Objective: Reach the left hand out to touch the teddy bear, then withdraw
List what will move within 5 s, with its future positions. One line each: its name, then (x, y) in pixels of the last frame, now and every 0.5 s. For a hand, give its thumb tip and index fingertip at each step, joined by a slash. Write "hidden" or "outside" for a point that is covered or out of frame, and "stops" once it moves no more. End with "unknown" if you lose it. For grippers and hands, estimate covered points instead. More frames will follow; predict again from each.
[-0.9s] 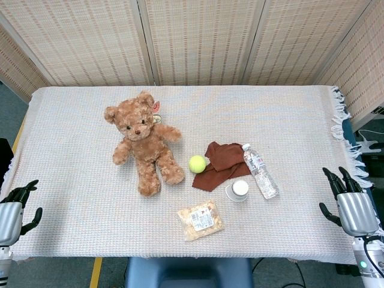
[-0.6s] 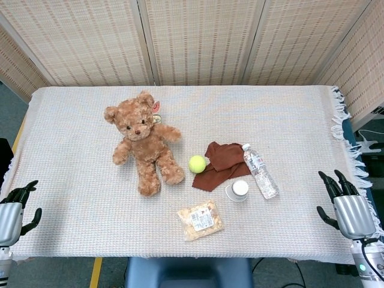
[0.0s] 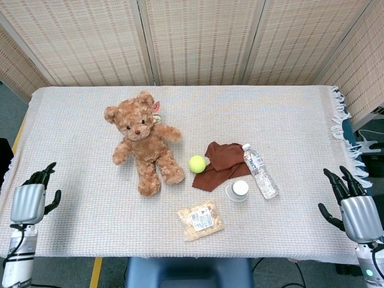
left robot hand: (59, 191)/(56, 163) (78, 180)/(74, 153) (93, 173)/(89, 147) (106, 166)/(102, 143) (114, 168)/(109, 144) (123, 166)/(116, 142) (126, 165)/(118, 143) (124, 162)/(118, 146) (123, 162)/(117, 147) stops

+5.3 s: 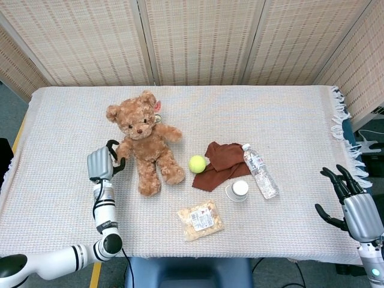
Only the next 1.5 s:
left robot hand: (123, 158)/(119, 143) (111, 165)/(108, 144) (81, 186)/(80, 155) (62, 209)/(63, 179)

